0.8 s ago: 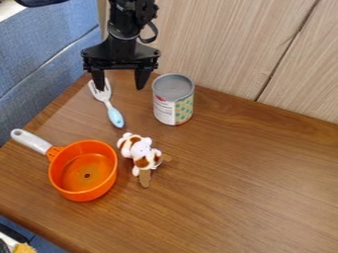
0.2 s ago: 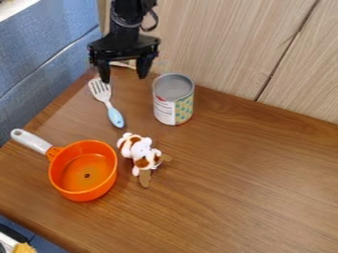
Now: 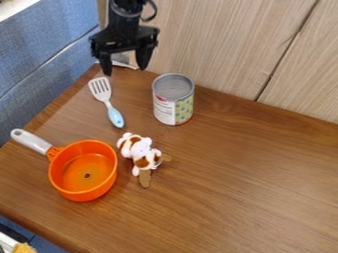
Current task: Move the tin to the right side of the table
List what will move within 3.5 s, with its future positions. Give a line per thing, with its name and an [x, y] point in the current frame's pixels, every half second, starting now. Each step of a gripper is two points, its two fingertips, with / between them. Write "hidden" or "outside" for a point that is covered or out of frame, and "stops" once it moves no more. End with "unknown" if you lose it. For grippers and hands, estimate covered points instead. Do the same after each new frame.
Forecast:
tin can with patterned label: [173, 99] [173, 99] [173, 99] [180, 104] [186, 127] [191, 154] [193, 174] [192, 183]
black robot gripper: [108, 76]/[143, 70] [116, 73]/[146, 64] [140, 85]/[168, 74] [158, 103]/[188, 95] [162, 124]/[197, 120] [166, 143]/[206, 145] [167, 153]/[209, 157] [164, 147]/[206, 152]

